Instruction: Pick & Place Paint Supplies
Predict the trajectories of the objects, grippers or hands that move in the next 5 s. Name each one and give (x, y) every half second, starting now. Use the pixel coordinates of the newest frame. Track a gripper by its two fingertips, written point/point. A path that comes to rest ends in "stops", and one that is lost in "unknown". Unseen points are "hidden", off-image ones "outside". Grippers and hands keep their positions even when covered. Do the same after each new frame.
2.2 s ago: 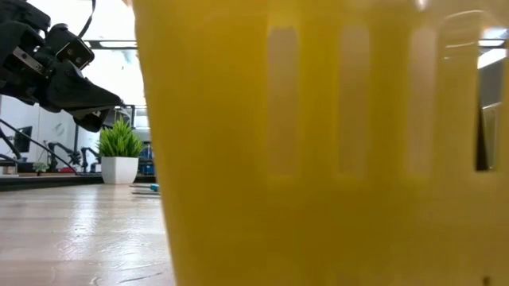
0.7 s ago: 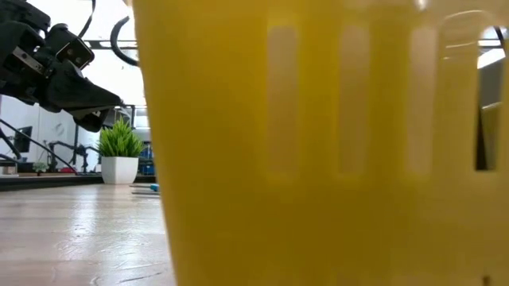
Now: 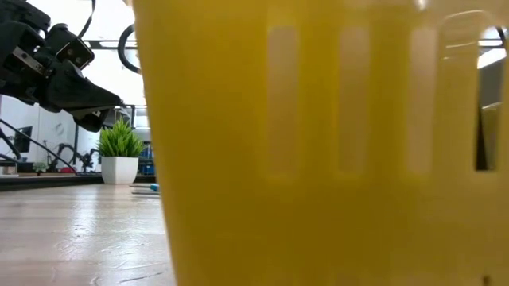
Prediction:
robot's right gripper: (270, 209)/(271, 209) (271, 209)/(271, 209) (270, 169)/(270, 169) (295, 109)/(295, 109) (363, 73)/(363, 73) outside outside outside outside outside outside

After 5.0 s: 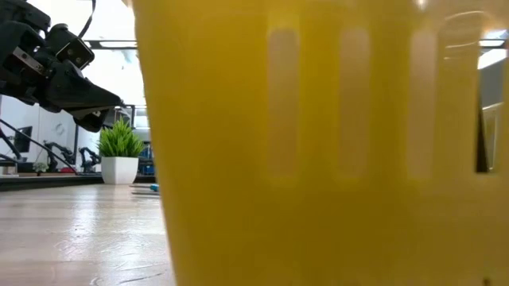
robot's right gripper: outside outside (419, 104)/(422, 104) (356, 137)/(359, 137) (333, 151)/(337, 151) (328, 177)/(331, 177) (326, 185)/(329, 185) (330, 197)/(333, 197) (332, 197)/(333, 197) (332, 193)/(332, 193) (330, 150)/(330, 150)

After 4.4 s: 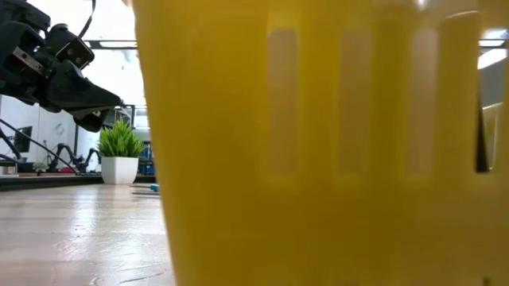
robot's right gripper: (332, 196)/(333, 196) (327, 159)/(327, 159) (359, 120)/(359, 121) (425, 90)/(425, 91) outside outside outside outside outside outside outside

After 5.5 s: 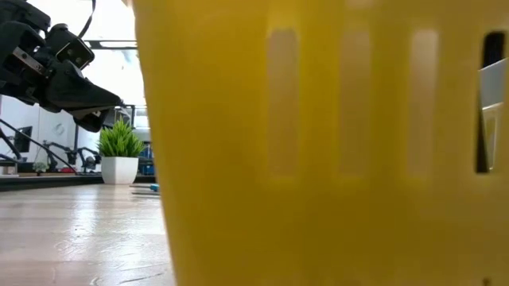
robot's right gripper: (450, 104)/(453, 104) (407, 130)/(406, 129) (399, 158)/(396, 157) (387, 174)/(384, 174) (387, 184)/(384, 183) (388, 194)/(385, 193) (379, 184)/(376, 183) (379, 195)/(377, 194) (378, 196)/(376, 195) (378, 196)/(377, 195) (373, 182)/(372, 182)

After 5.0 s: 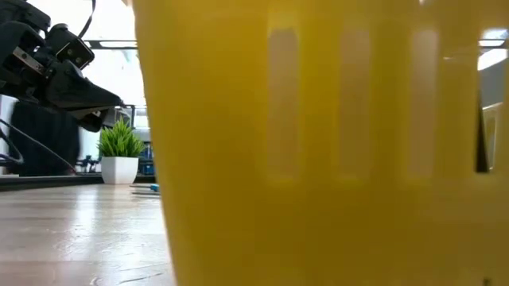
robot's right gripper: (373, 182)/(372, 182) (370, 151)/(370, 151) (396, 124)/(396, 125) (475, 81)/(476, 81) outside outside outside outside outside outside outside

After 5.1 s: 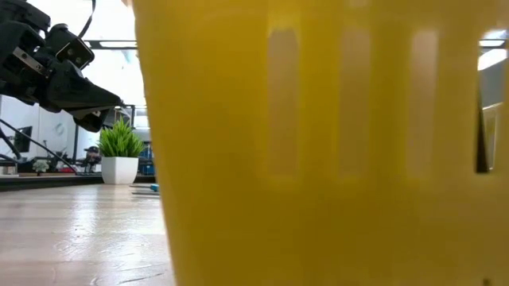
robot's right gripper: outside (414, 106)/(415, 106) (382, 134)/(380, 133) (363, 157)/(360, 156) (356, 175)/(353, 174) (358, 189)/(355, 188) (358, 193)/(355, 192) (357, 193)/(357, 193) (354, 185)/(354, 185) (352, 153)/(352, 153) (397, 120)/(397, 120)

